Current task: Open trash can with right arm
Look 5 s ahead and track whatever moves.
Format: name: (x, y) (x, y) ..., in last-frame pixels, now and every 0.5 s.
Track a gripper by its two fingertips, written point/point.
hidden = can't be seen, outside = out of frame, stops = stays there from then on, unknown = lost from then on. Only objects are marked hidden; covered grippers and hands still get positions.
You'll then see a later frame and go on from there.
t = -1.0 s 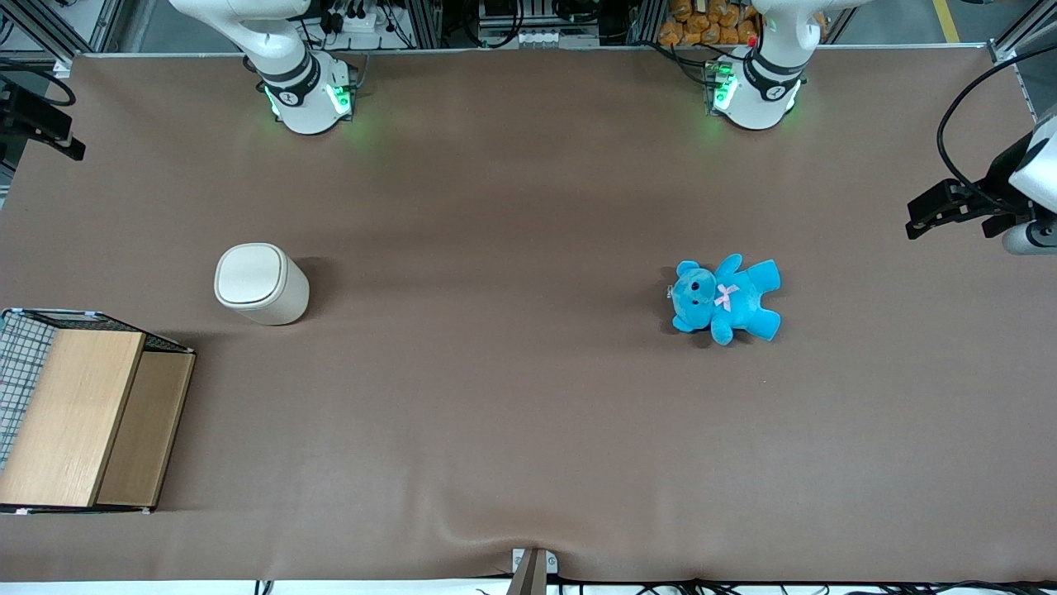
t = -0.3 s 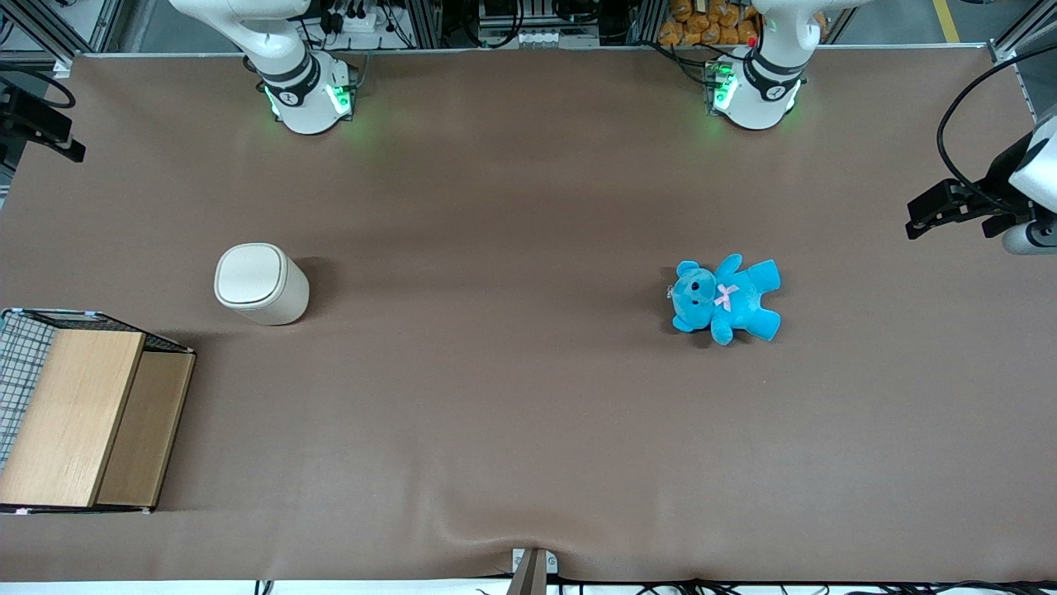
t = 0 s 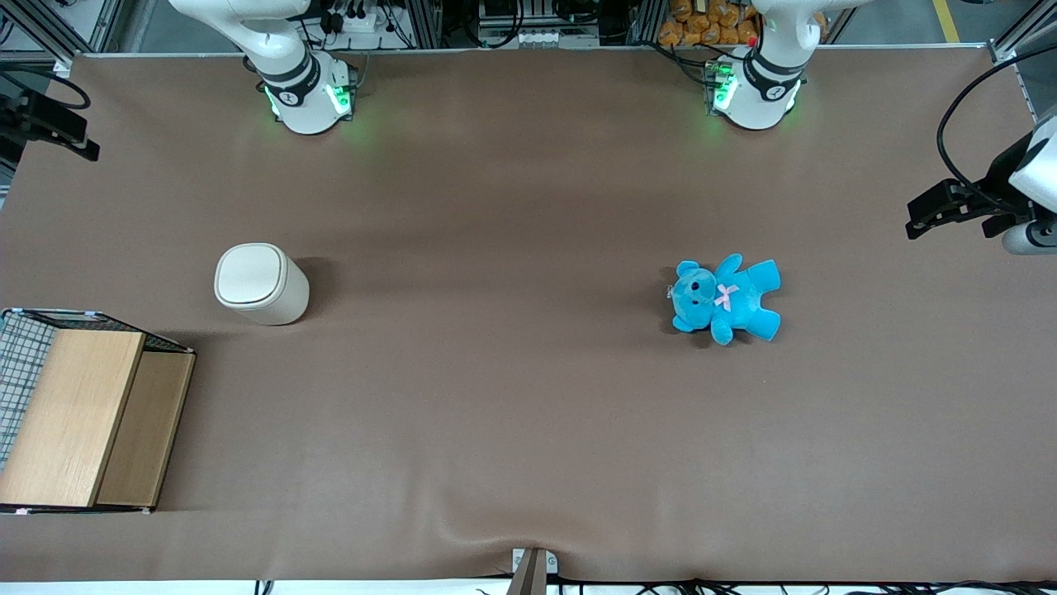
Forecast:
gripper: (27, 157)/(98, 155) (94, 177)/(138, 175) (176, 220)/(176, 220) (217, 249)/(218, 249) (227, 259)/(227, 259) (231, 263)/(232, 263) (232, 264)/(232, 264) (216, 253)/(217, 253) (145, 225)/(157, 224) (62, 193)/(122, 189) outside/(70, 124)

